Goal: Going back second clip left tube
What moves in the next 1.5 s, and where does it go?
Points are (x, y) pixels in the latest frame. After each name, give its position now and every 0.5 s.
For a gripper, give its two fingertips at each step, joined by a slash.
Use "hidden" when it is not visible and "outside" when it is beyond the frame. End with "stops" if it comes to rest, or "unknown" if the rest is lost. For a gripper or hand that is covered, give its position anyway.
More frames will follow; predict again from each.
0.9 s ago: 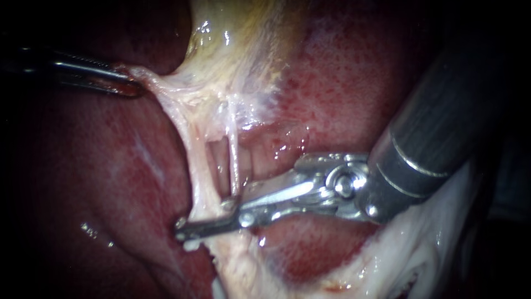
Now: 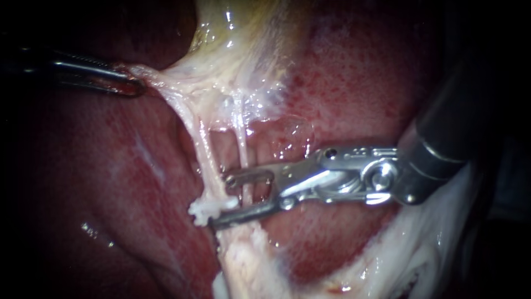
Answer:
white plastic clip: (213, 206) (213, 207) (214, 207) (227, 211)
left gripper: (146, 83)/(141, 92) (146, 84)/(140, 93) (147, 85)/(142, 94) (180, 95)/(174, 105)
right gripper: (227, 180)/(211, 224) (272, 162)/(270, 214) (329, 142)/(329, 197) (331, 142)/(332, 197)

